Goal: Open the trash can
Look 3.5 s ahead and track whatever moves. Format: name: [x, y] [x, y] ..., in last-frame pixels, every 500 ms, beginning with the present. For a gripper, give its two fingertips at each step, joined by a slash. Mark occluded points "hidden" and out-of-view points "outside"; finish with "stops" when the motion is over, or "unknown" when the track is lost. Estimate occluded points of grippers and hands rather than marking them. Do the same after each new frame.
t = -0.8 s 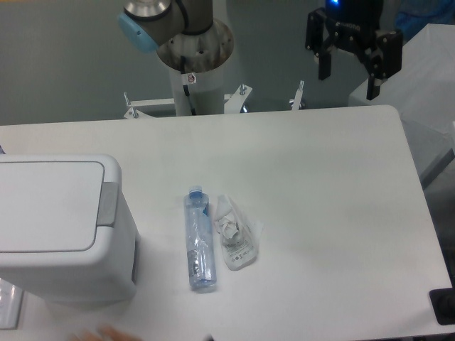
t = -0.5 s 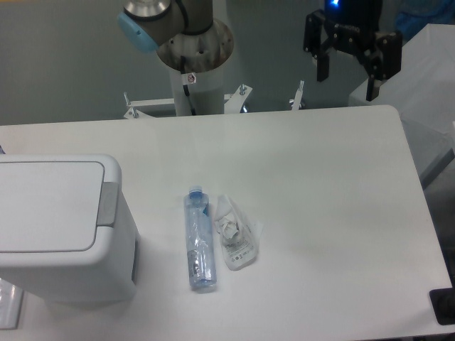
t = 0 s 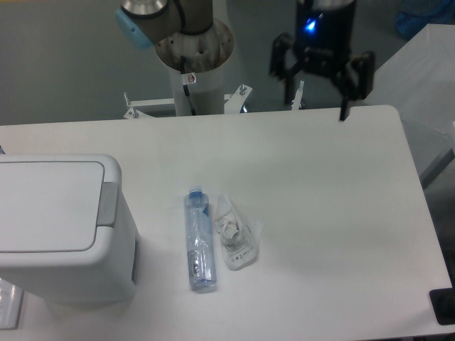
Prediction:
white trash can lid: [48, 206] [48, 206] [48, 206] [48, 206] [48, 206] [48, 206] [48, 206] [22, 167]
gripper: [343, 116]/[291, 101] [297, 155]/[240, 150] [241, 173]/[186, 168] [191, 203]/[134, 202] [176, 208]/[119, 207] [173, 212]/[116, 214] stops

